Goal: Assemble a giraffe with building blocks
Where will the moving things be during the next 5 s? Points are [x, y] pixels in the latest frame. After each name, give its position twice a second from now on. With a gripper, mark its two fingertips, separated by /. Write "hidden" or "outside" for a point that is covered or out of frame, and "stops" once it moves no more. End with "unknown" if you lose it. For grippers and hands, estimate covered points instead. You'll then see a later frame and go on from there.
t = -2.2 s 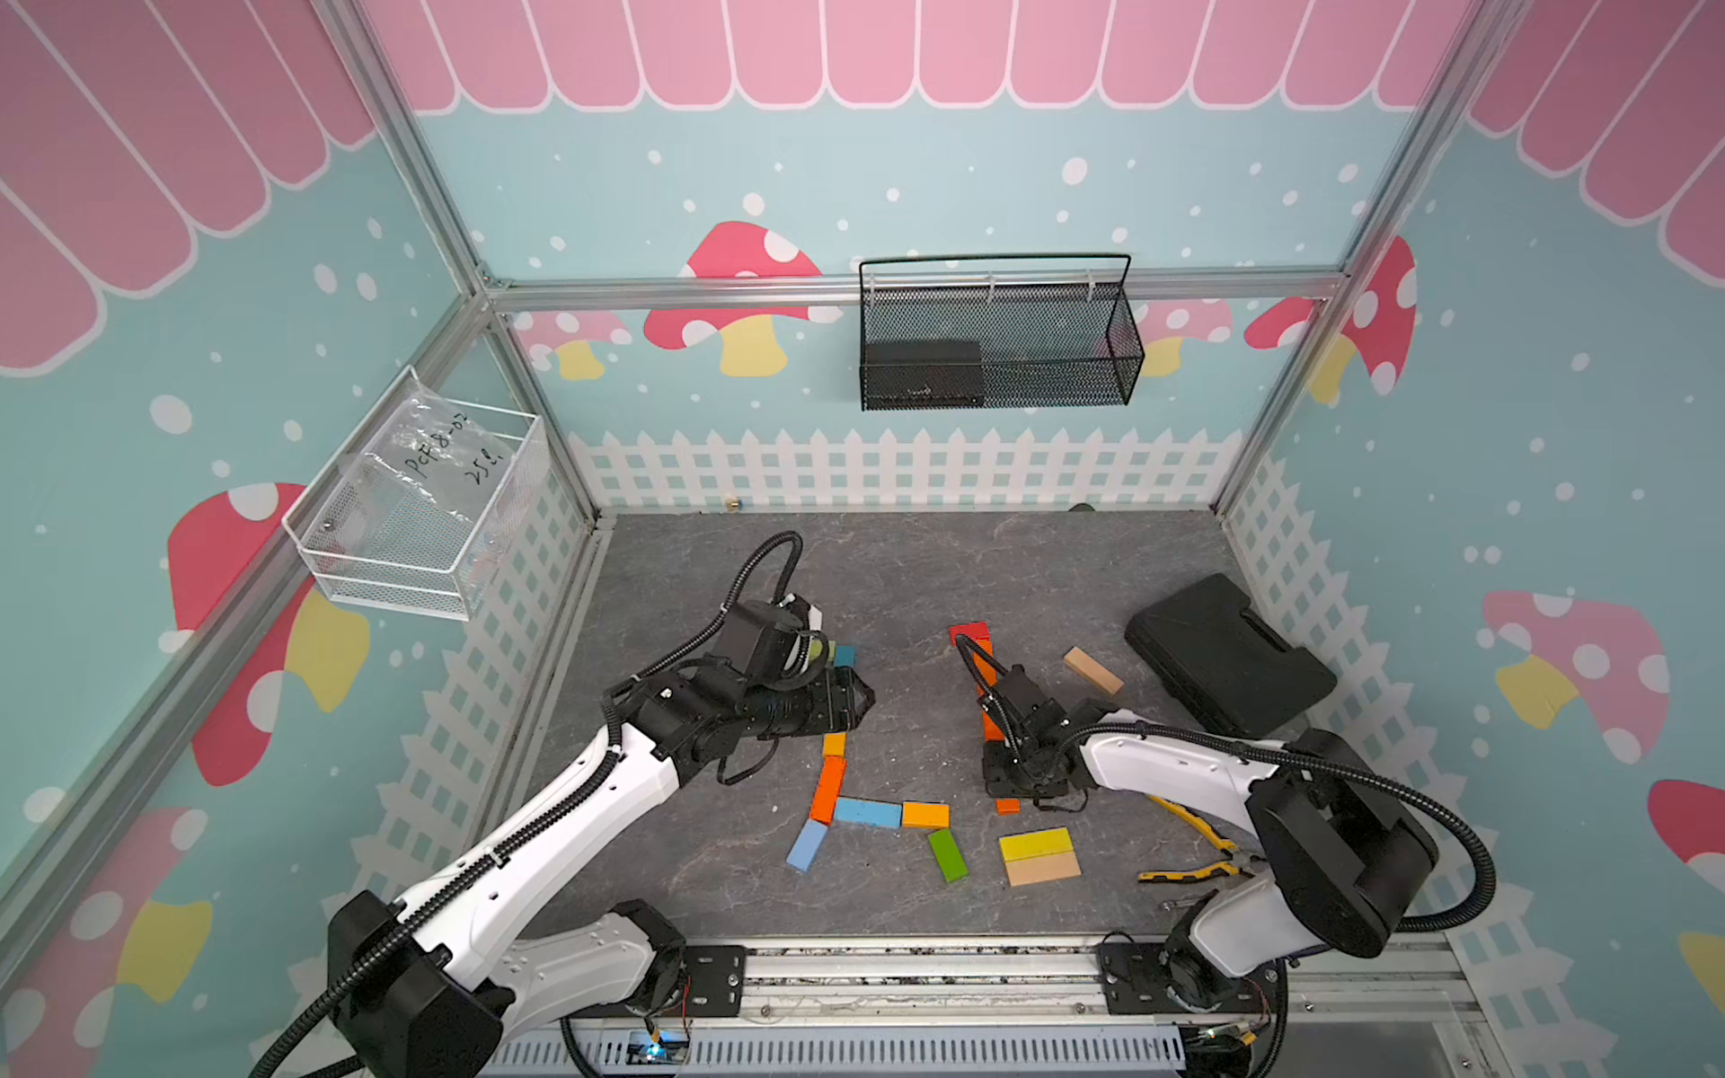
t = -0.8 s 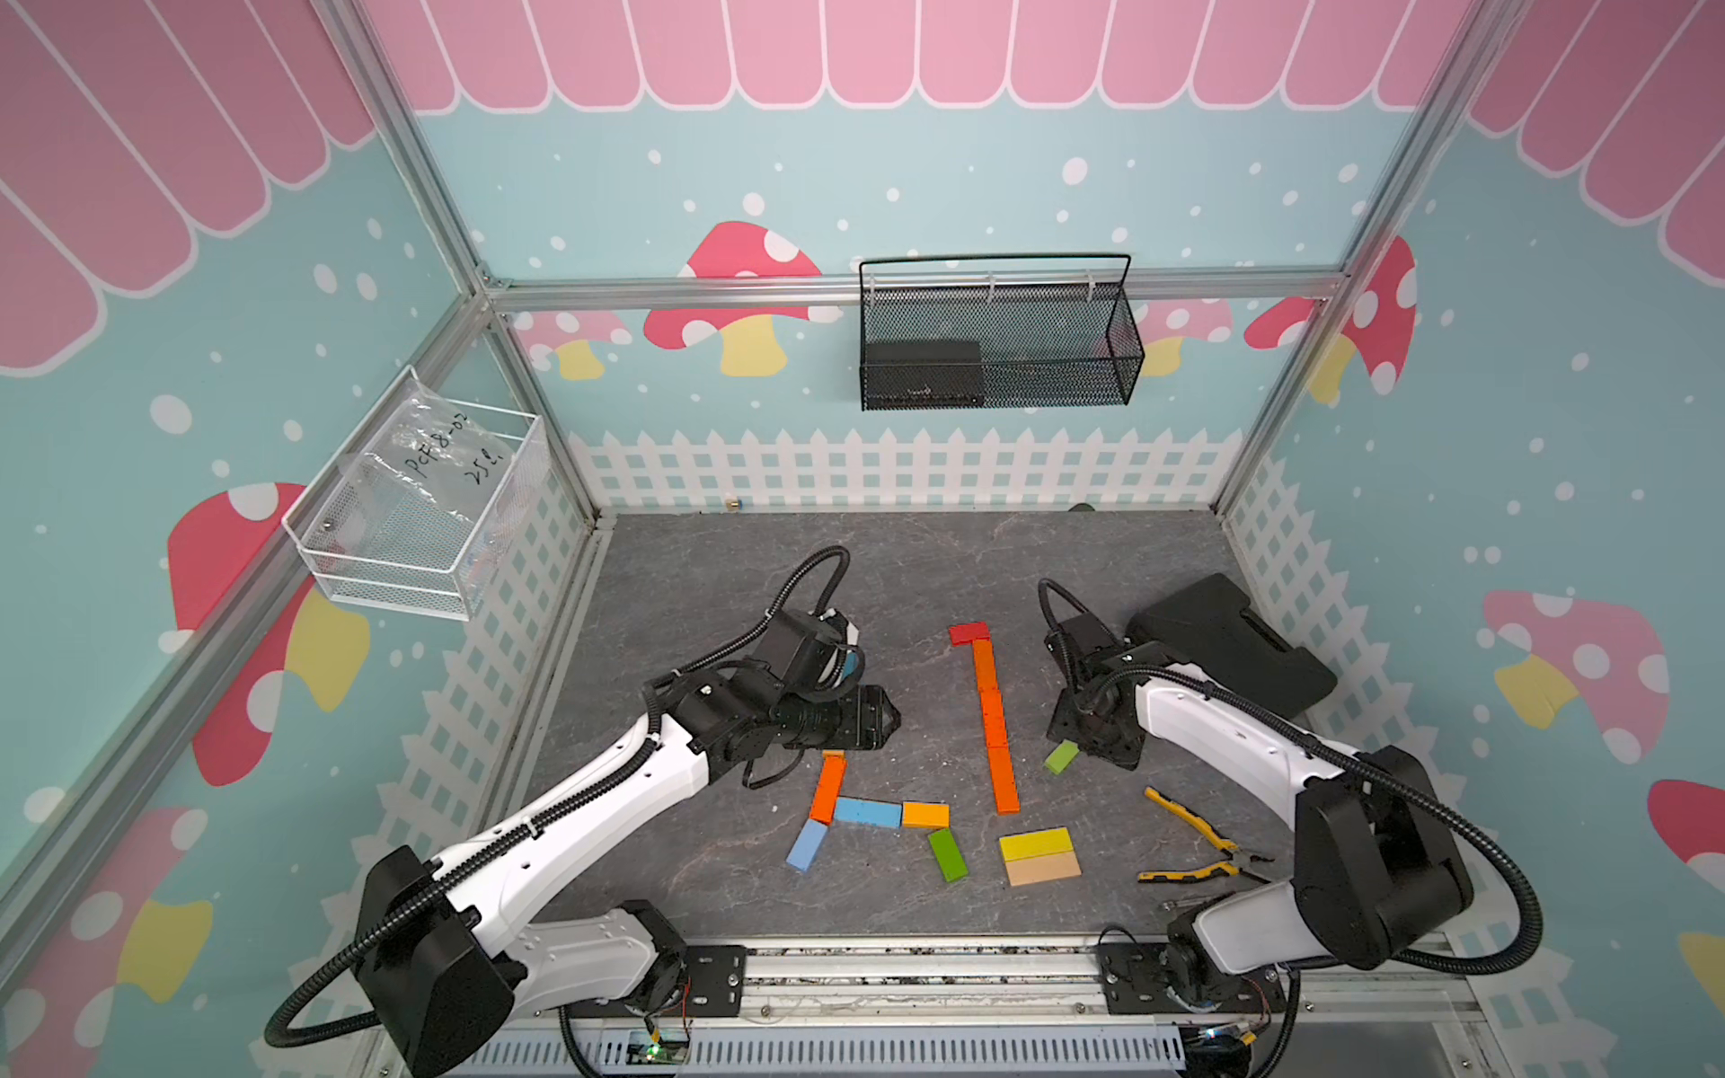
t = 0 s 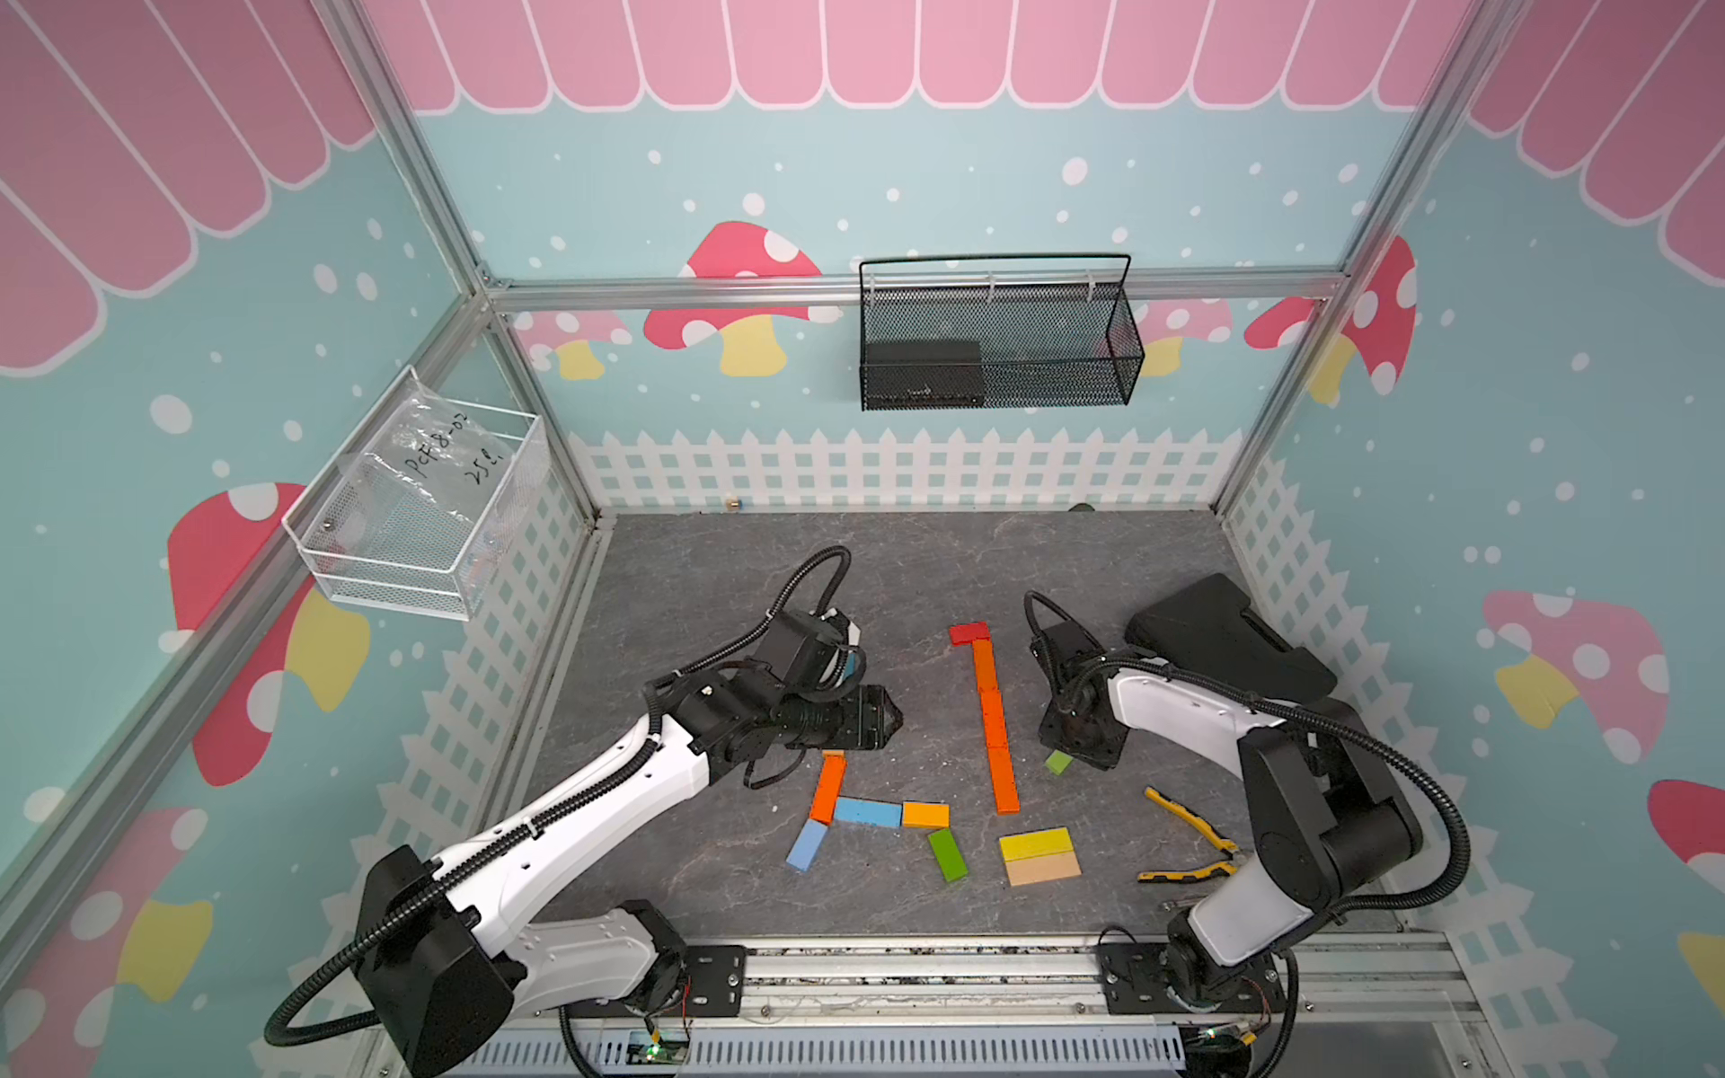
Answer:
light green block: [1070, 749] [1074, 747] [1070, 709] hidden hidden hidden hidden hidden hidden hidden hidden
robot's left gripper: [853, 721]/[901, 721] [851, 720]/[900, 720] [845, 715]/[894, 714] [831, 705]/[879, 703] stops
robot's right gripper: [1061, 742]/[1091, 755] [1072, 745]/[1089, 752] [1063, 680]/[1079, 682] [1045, 605]/[1057, 595] [1075, 707]/[1077, 691] [1070, 770]/[1068, 753] [1054, 800]/[1050, 784] [1047, 803]/[1043, 787] [1043, 802]/[1038, 786] [1045, 810]/[1040, 790] [1046, 810]/[1036, 772]

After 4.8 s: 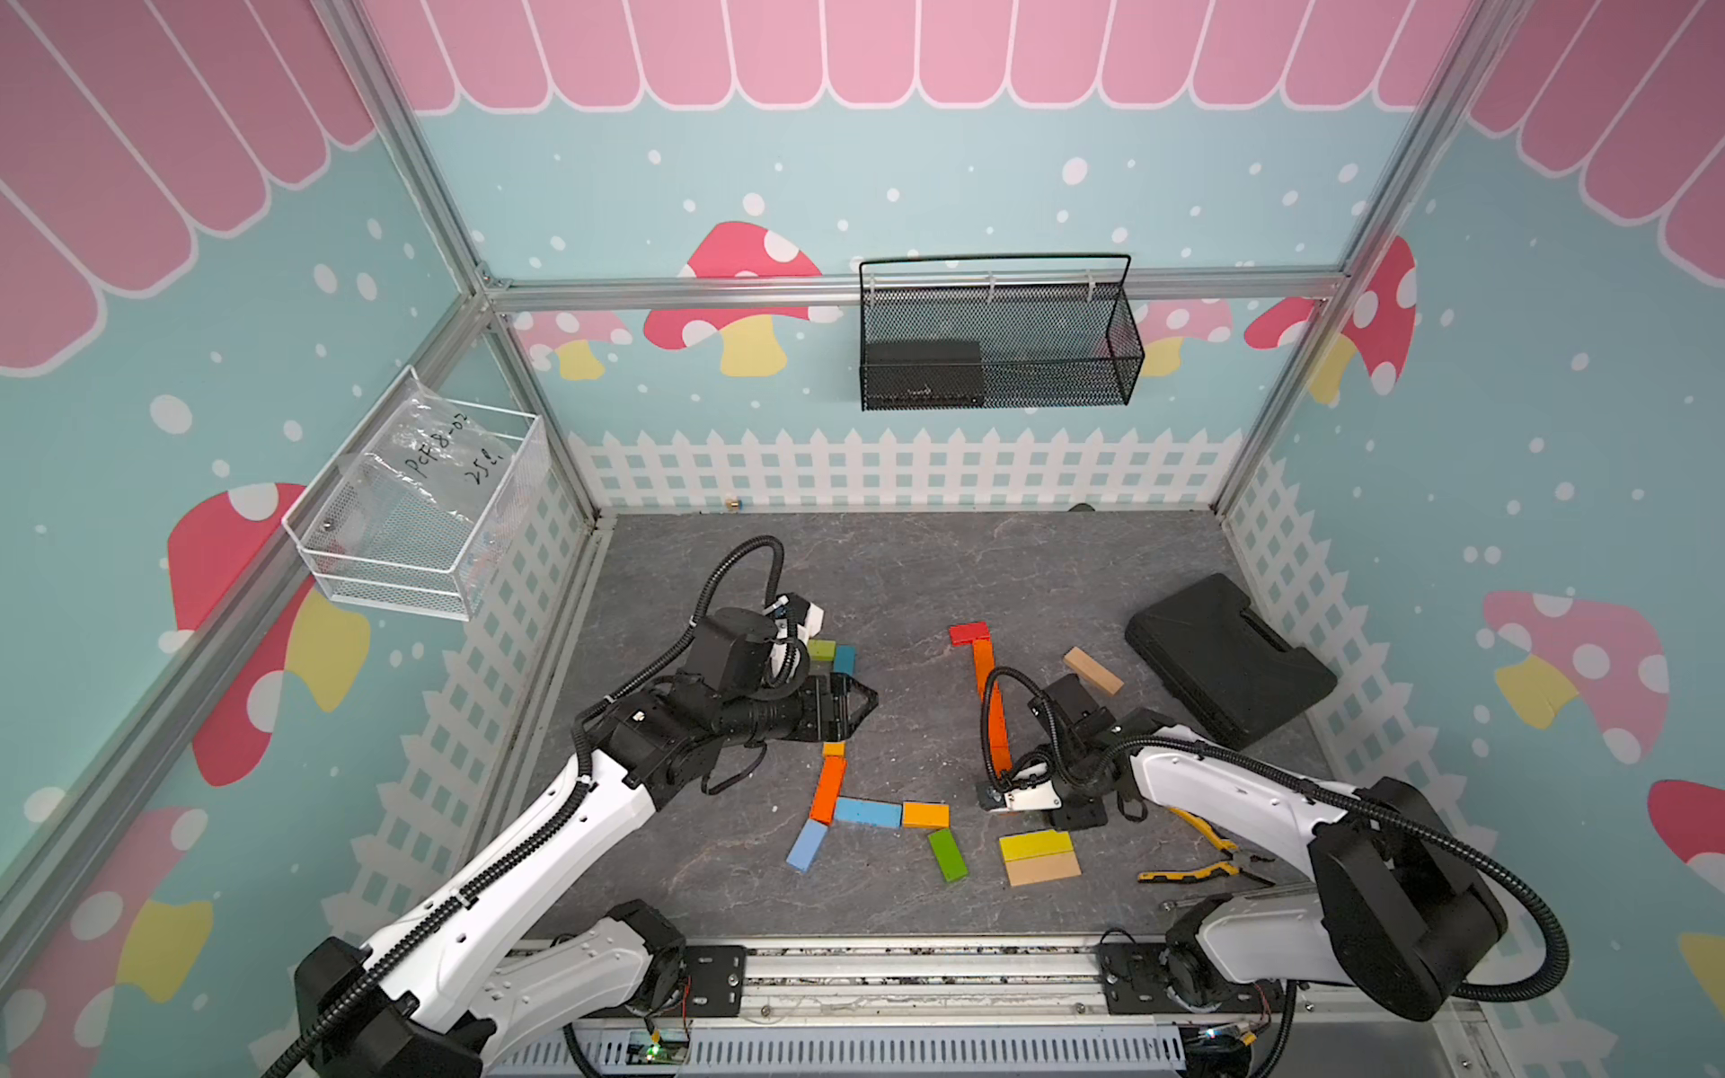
tan wooden block: [1092, 671] hidden [1092, 671] [1092, 671] [1092, 671] [1108, 666] [1116, 681] [1104, 738] [1097, 751] [1102, 769] [1108, 782]
robot's right gripper: [1046, 817]/[1038, 787] [1060, 703]/[1061, 658] [1059, 643]/[1070, 612] [1069, 658]/[1083, 629] [1078, 680]/[1090, 661] [1096, 662]/[1109, 651] [1113, 650]/[1133, 654] [1108, 736]/[1120, 752] [1103, 751]/[1112, 768] [1118, 759]/[1127, 777] [1119, 773]/[1128, 791]

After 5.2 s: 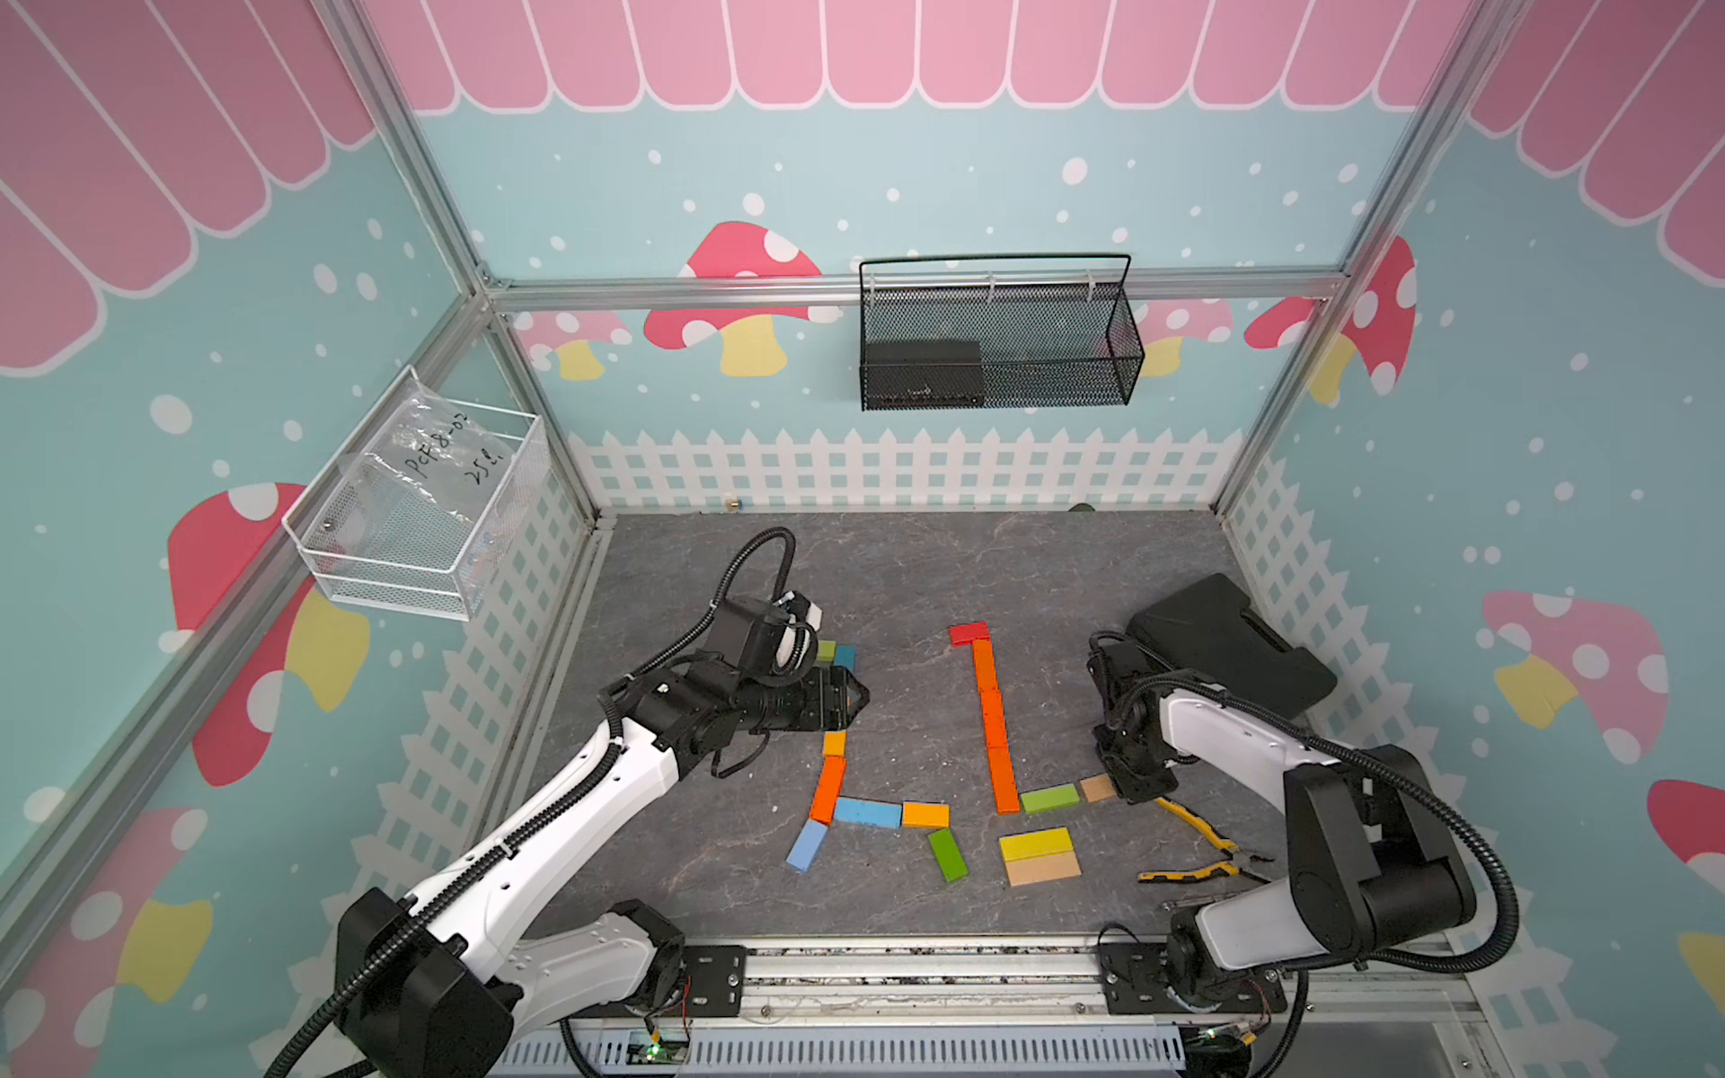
tan wooden block: [1043, 868] [1043, 868] [1043, 868] [1043, 868] [1043, 868] [1043, 868] [1043, 868] [1043, 868] [1043, 868] [1064, 888] [1089, 911]
robot's right gripper: [1118, 774]/[1127, 792] [1117, 774]/[1126, 792] [1111, 778]/[1119, 797] [1113, 784]/[1120, 803] [1112, 784]/[1120, 802] [1107, 758]/[1124, 797] [1085, 747]/[1118, 792] [1038, 847]/[1076, 890] [1029, 851]/[1063, 893] [1048, 885]/[1080, 920] [1077, 884]/[1090, 898]

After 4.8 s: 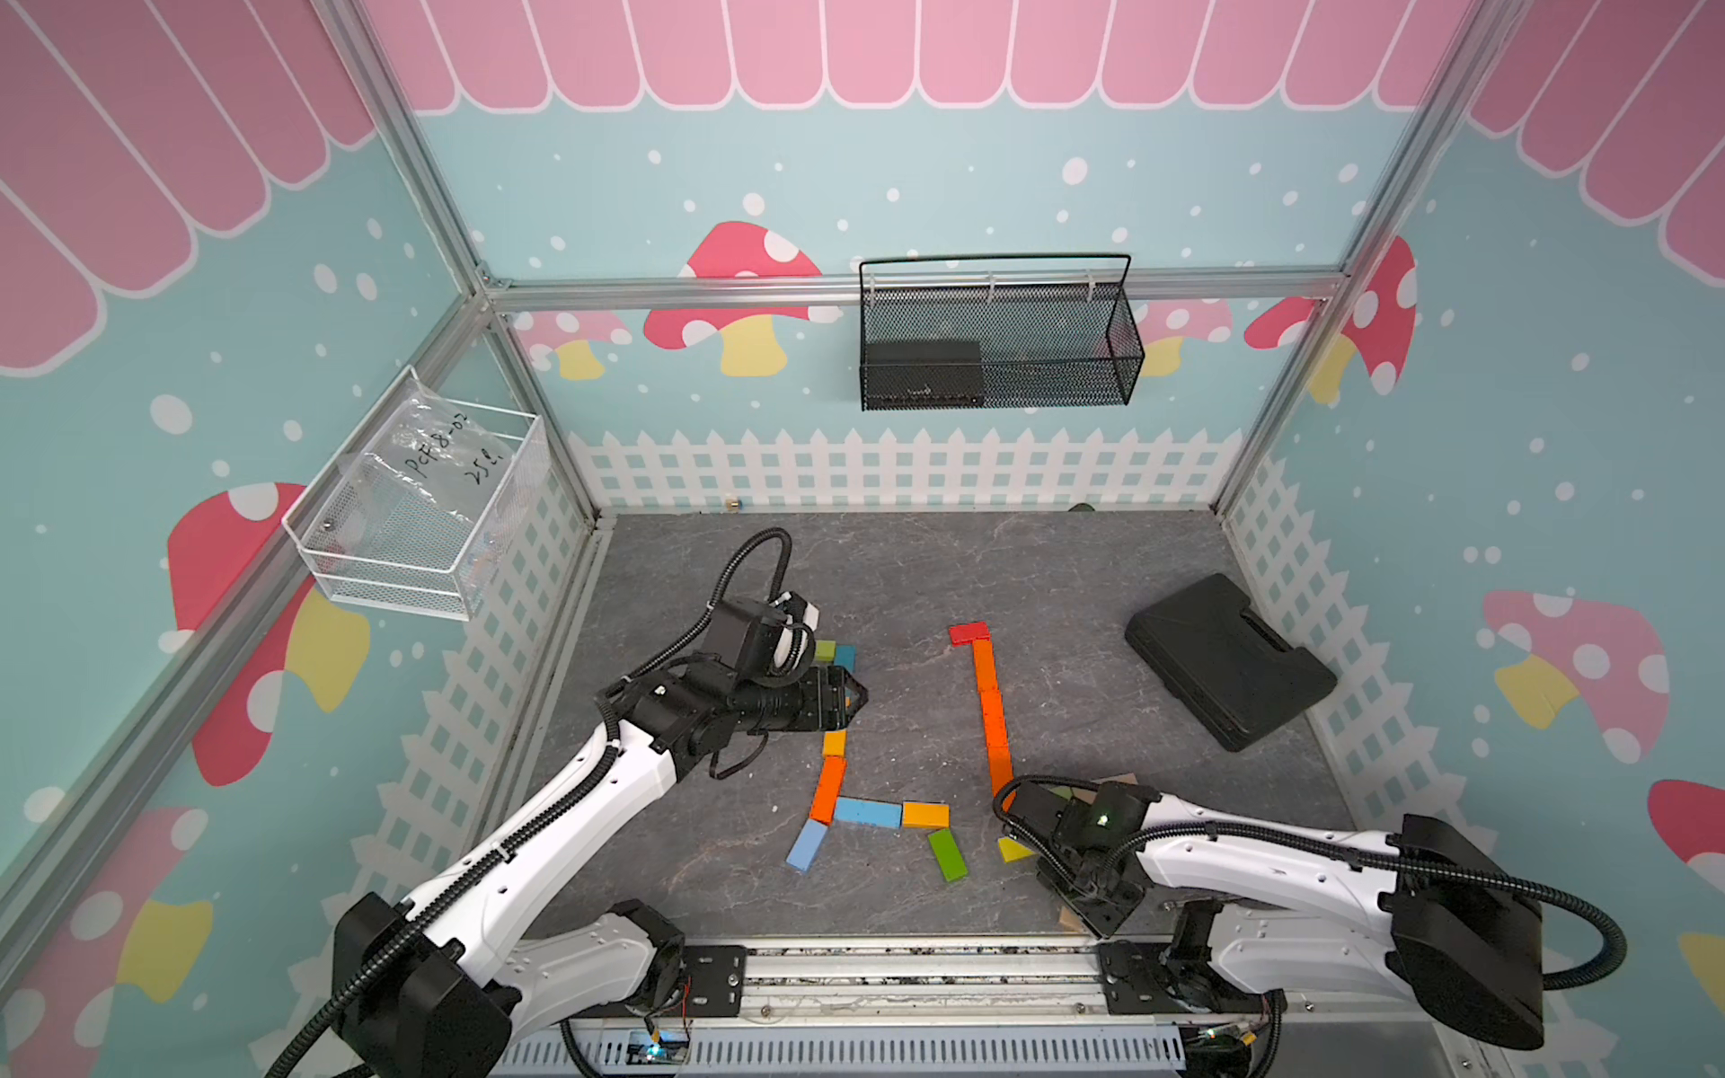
tan wooden block: [1089, 911] hidden hidden [1116, 833] stops
robot's left gripper: [819, 699]/[866, 697] [819, 699]/[866, 697] [819, 697]/[866, 695] [825, 701]/[872, 700] [829, 706]/[876, 706] [828, 705]/[875, 706] [825, 703]/[872, 703] [825, 704]/[872, 704] [825, 704]/[872, 704] [942, 807]/[984, 848] [1003, 840]/[1036, 892]
robot's right gripper: [1062, 888]/[1091, 918] [1081, 824]/[1095, 839] [1120, 746]/[1136, 758] [1101, 824]/[1117, 835] [1102, 848]/[1117, 861] [1110, 838]/[1126, 850] [1114, 830]/[1130, 842] [1106, 845]/[1130, 865] [1085, 782]/[1147, 836] [1110, 706]/[1175, 761] [1198, 619]/[1266, 680]

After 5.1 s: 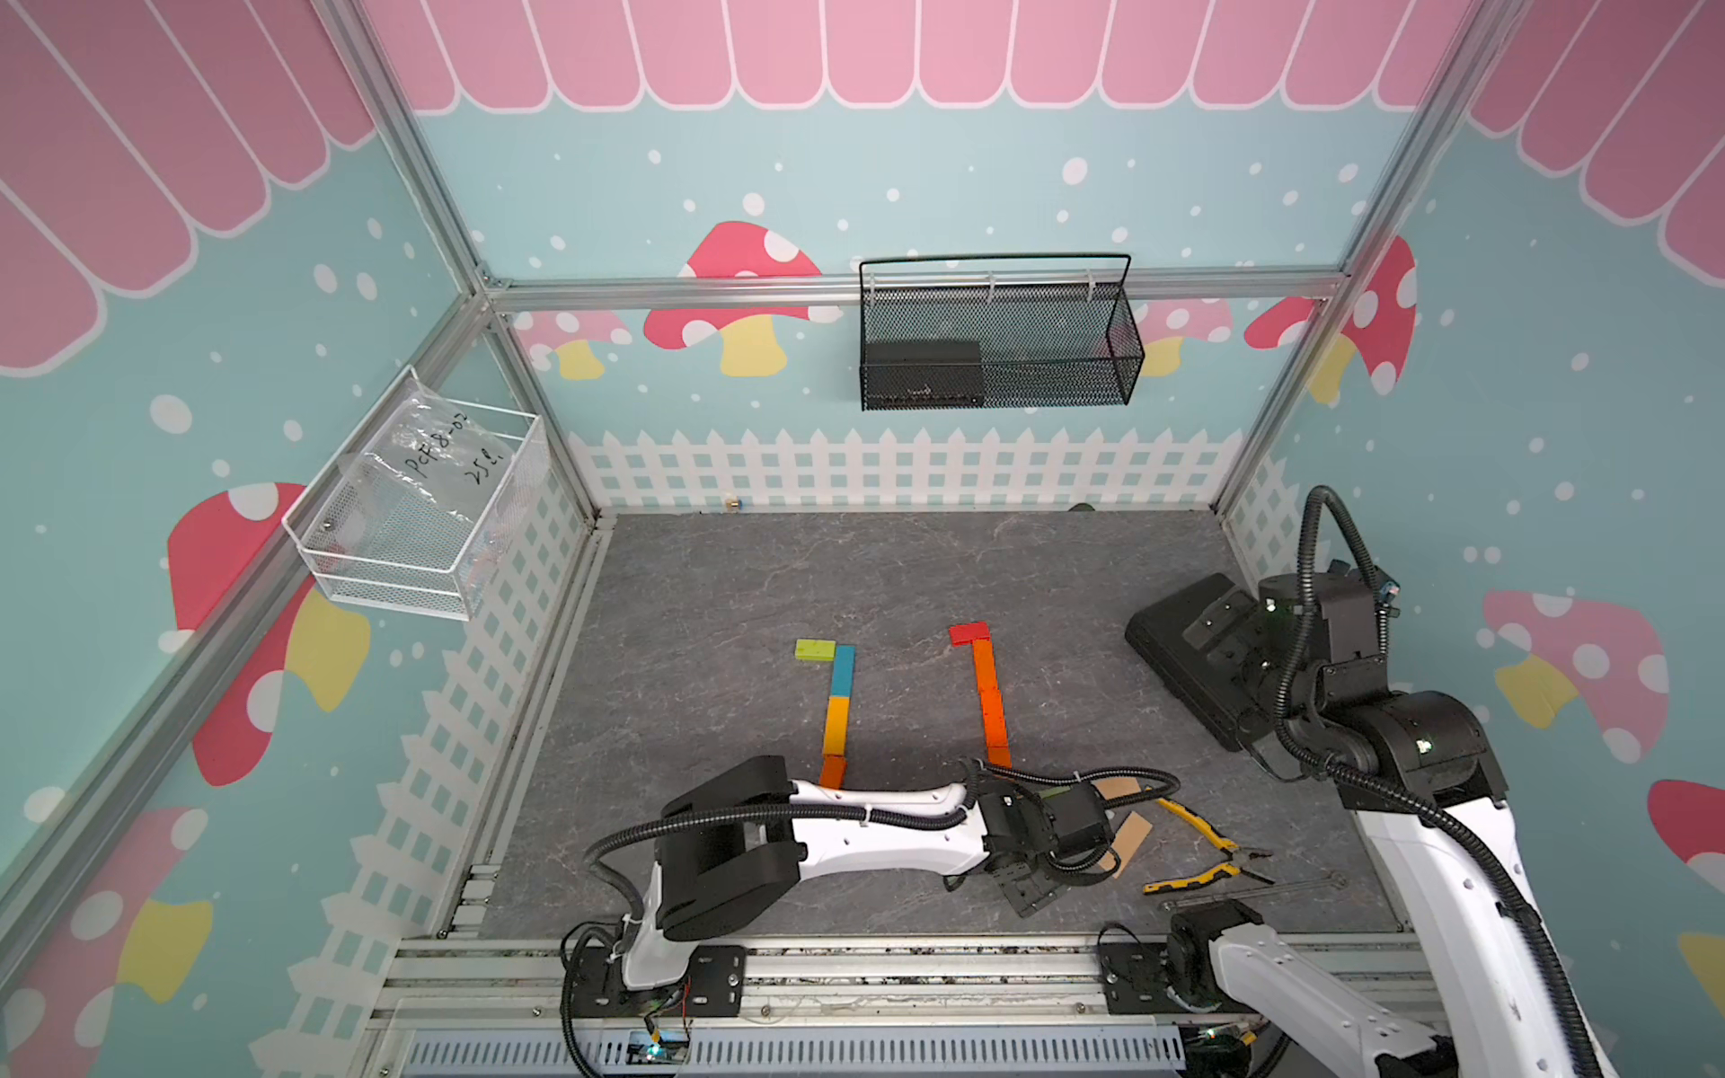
robot's left gripper: [1010, 837]/[1041, 888] [1015, 832]/[1038, 870] [1021, 854]/[1029, 866] [997, 854]/[1010, 867] [987, 858]/[1002, 868] [989, 860]/[1004, 869] [991, 862]/[1007, 871] [992, 861]/[1007, 870] [989, 858]/[1010, 871] [992, 840]/[1032, 865] [957, 740]/[1001, 759]
robot's right gripper: [1214, 608]/[1284, 670] [1218, 600]/[1287, 659] [1220, 600]/[1289, 658] [1223, 604]/[1292, 661] [1223, 608]/[1293, 666] [1224, 612]/[1293, 670] [1224, 612]/[1294, 670] [1226, 613]/[1295, 671] [1224, 613]/[1293, 671] [1222, 619]/[1292, 676] [1162, 735]/[1213, 774]

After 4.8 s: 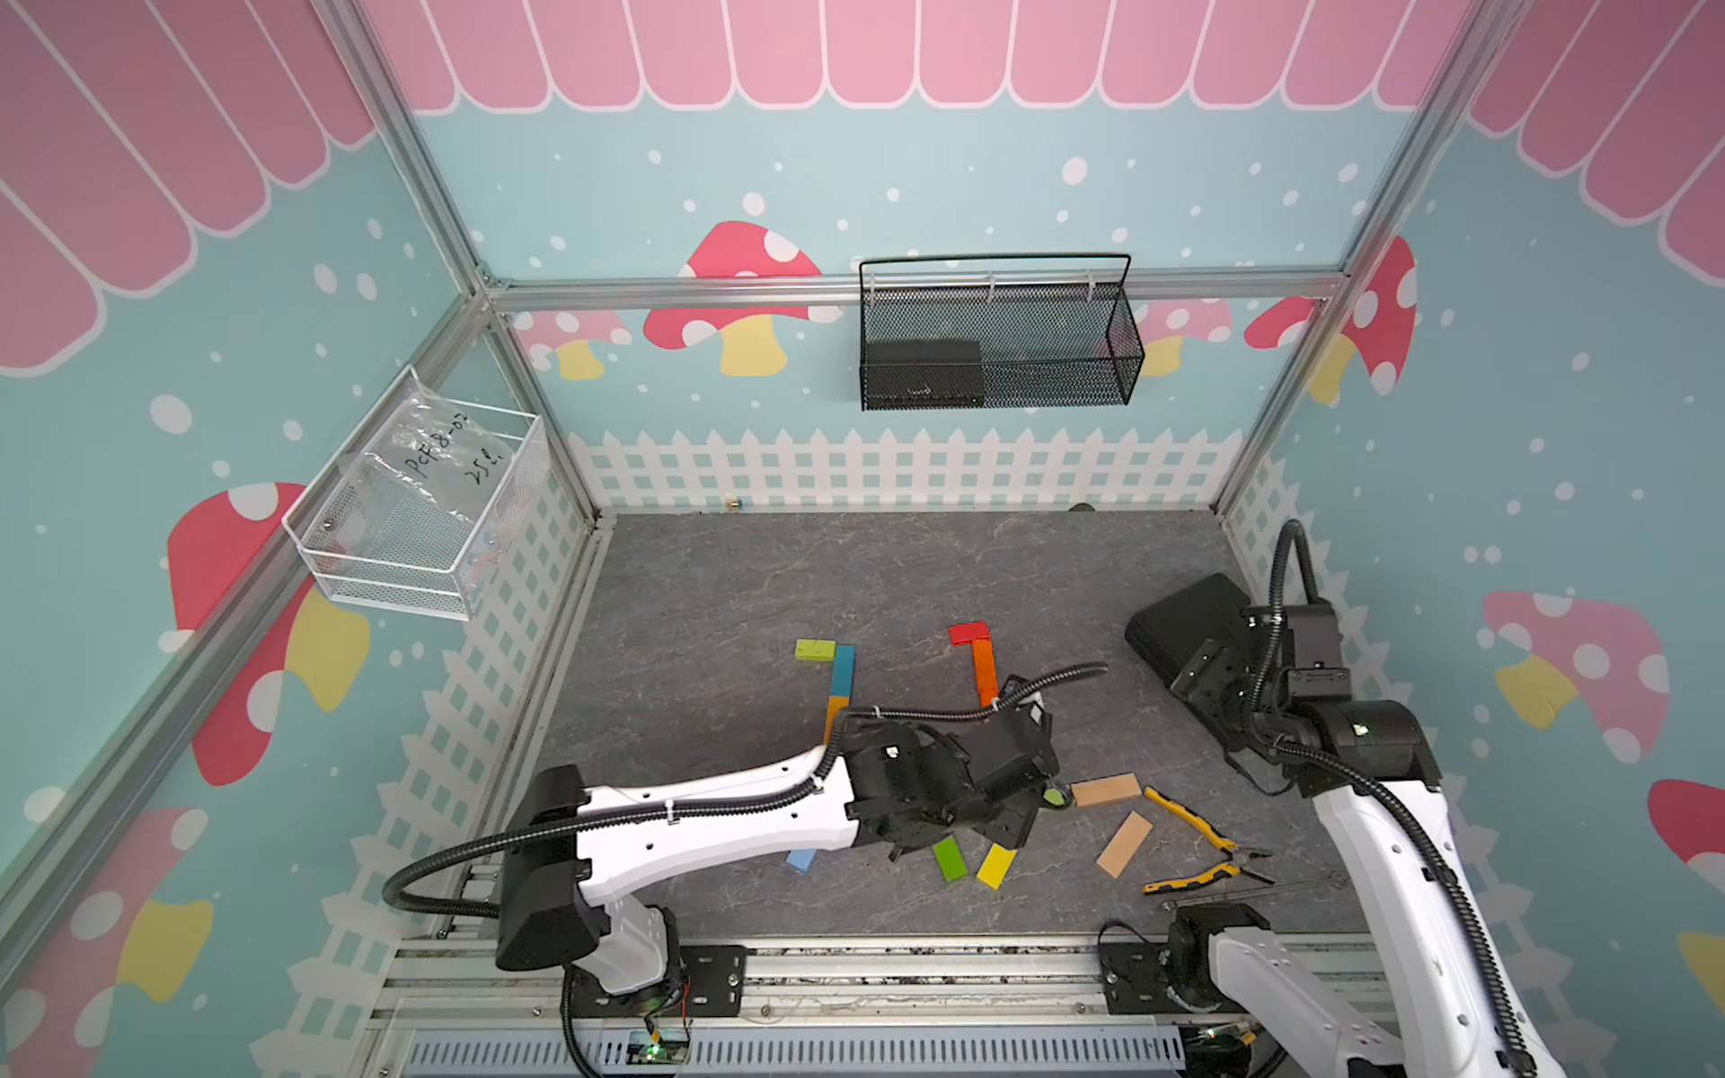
yellow-handled pliers: [1202, 846] [1202, 846] [1202, 846] [1221, 840] [1239, 837] stops
robot's left gripper: [991, 777]/[1036, 801] [935, 741]/[977, 759] [898, 721]/[940, 736] [904, 726]/[945, 742] [906, 729]/[947, 745] [917, 737]/[957, 755] [927, 747]/[969, 767] [922, 743]/[965, 763] [915, 735]/[958, 755] [905, 725]/[948, 743] [902, 722]/[945, 739]
robot's right gripper: [1190, 670]/[1247, 712] [1158, 749]/[1213, 798] [1176, 768]/[1206, 829] [1188, 792]/[1197, 826] [1237, 791]/[1242, 804] [1265, 745]/[1279, 770] [1177, 754]/[1202, 781] [1120, 806]/[1149, 830] [1108, 820]/[1144, 847] stops

